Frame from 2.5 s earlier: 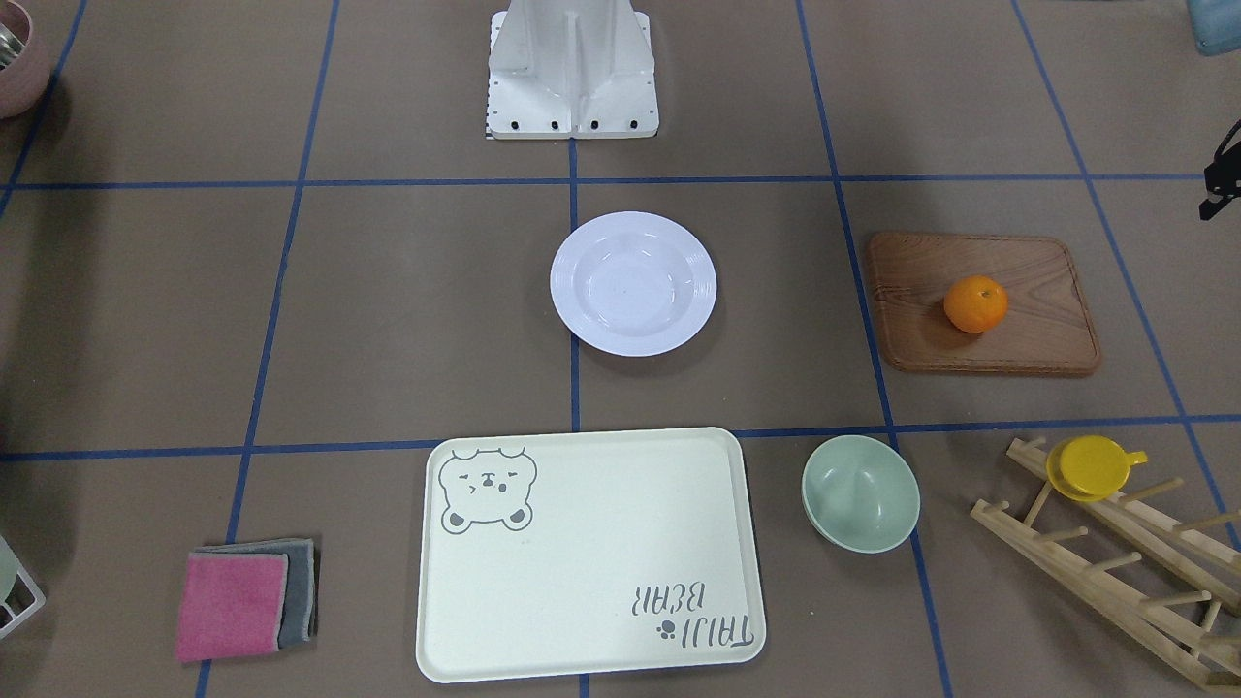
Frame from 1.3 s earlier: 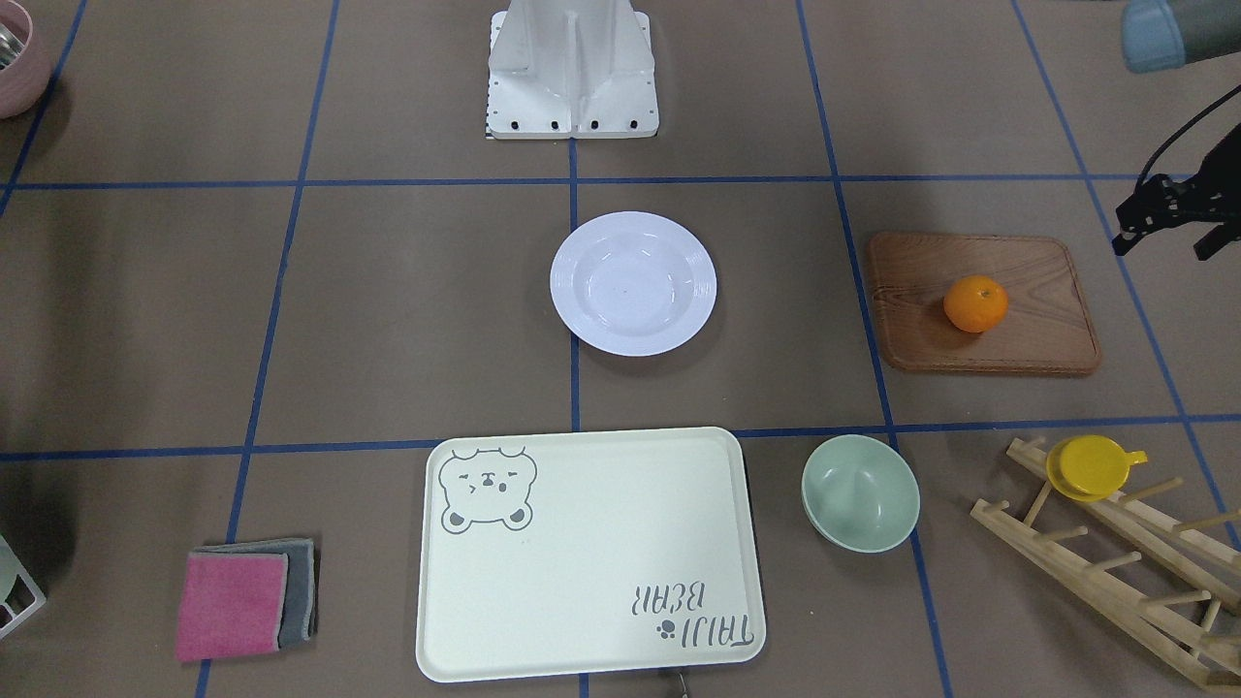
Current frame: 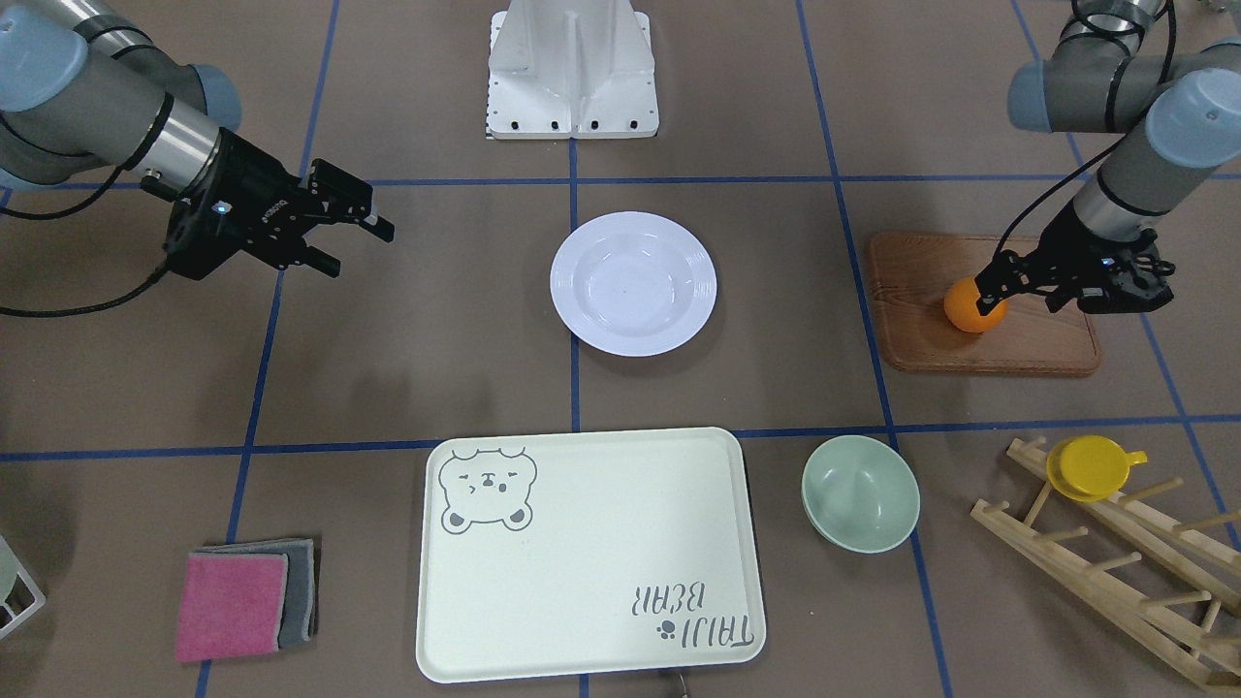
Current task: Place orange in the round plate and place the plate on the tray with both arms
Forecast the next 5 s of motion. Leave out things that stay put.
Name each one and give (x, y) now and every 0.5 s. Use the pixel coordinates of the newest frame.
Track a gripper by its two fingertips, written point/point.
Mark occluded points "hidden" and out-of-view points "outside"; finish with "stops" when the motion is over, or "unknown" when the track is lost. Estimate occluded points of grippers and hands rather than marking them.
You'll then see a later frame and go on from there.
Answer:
orange: (975, 304) (975, 304) (976, 304) (977, 304) (963, 306) (852, 292) (742, 270) (671, 253) (663, 264) (667, 267) (674, 268)
robot's left gripper: (1047, 306)/(983, 308) (1032, 311)/(970, 315) (1015, 307)/(955, 311) (1002, 300)/(945, 305) (983, 302)/(935, 305) (894, 295)/(843, 300) (756, 260)/(705, 264) (689, 247)/(639, 251) (686, 253)/(634, 259) (698, 251)/(635, 257) (740, 239)/(673, 241)
robot's right gripper: (393, 236)/(343, 271) (427, 236)/(380, 271) (439, 232)/(392, 267) (446, 231)/(399, 265) (467, 227)/(420, 263) (523, 223)/(479, 264) (546, 238)/(506, 277) (561, 237)/(521, 276) (568, 241)/(529, 277) (584, 246)/(547, 279) (593, 251)/(559, 279)

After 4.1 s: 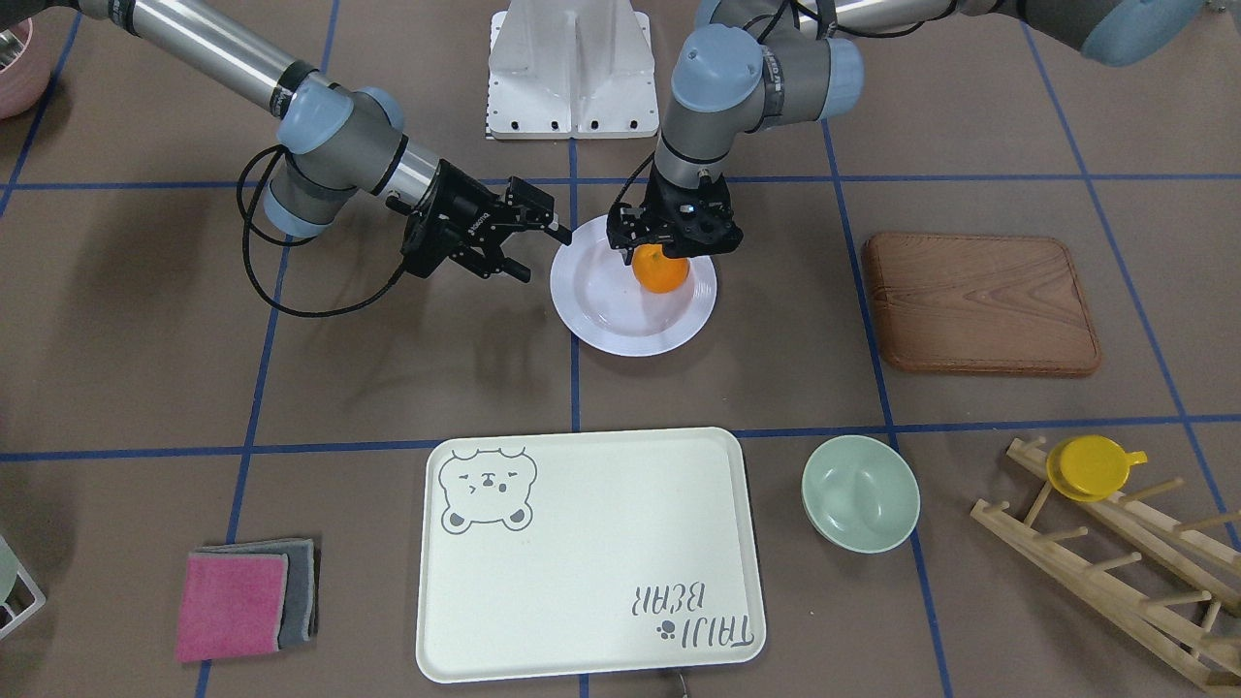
orange: (661, 266) (669, 267) (676, 268) (683, 273) (690, 312) (696, 352) (675, 429) (648, 499) (629, 514) (610, 530) (604, 528)
round white plate: (632, 283) (640, 281) (648, 279) (656, 280) (658, 314) (661, 348) (640, 419) (614, 483) (597, 498) (580, 513) (574, 520)
robot's left gripper: (687, 253)/(634, 259) (704, 251)/(641, 256) (747, 237)/(679, 239) (808, 241)/(736, 240) (892, 258)/(816, 253) (982, 274)/(902, 262) (1025, 282)/(944, 268) (1029, 284)/(948, 270) stops
robot's right gripper: (570, 242)/(531, 277) (585, 247)/(548, 279) (596, 250)/(564, 278) (606, 248)/(592, 260) (605, 248)/(603, 250) (606, 285)/(605, 286) (588, 371)/(587, 372) (578, 412)/(577, 413) (561, 430)/(560, 429) (550, 447)/(547, 446) (561, 436)/(519, 423)

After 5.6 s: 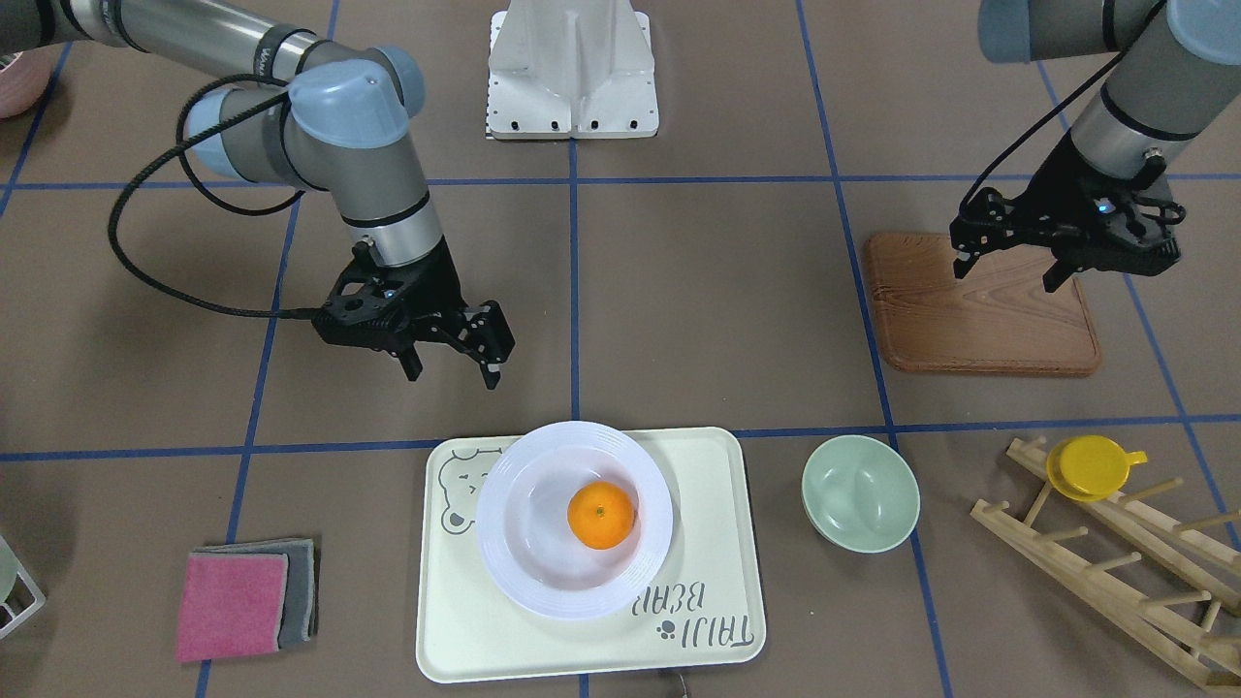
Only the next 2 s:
robot's left gripper: (1044, 285)/(962, 272) (1114, 282)/(1031, 266) (1211, 265)/(1126, 246) outside/(1191, 239) outside/(1198, 233)
robot's right gripper: (493, 384)/(421, 377) (324, 360)/(235, 361) (82, 339)/outside outside outside

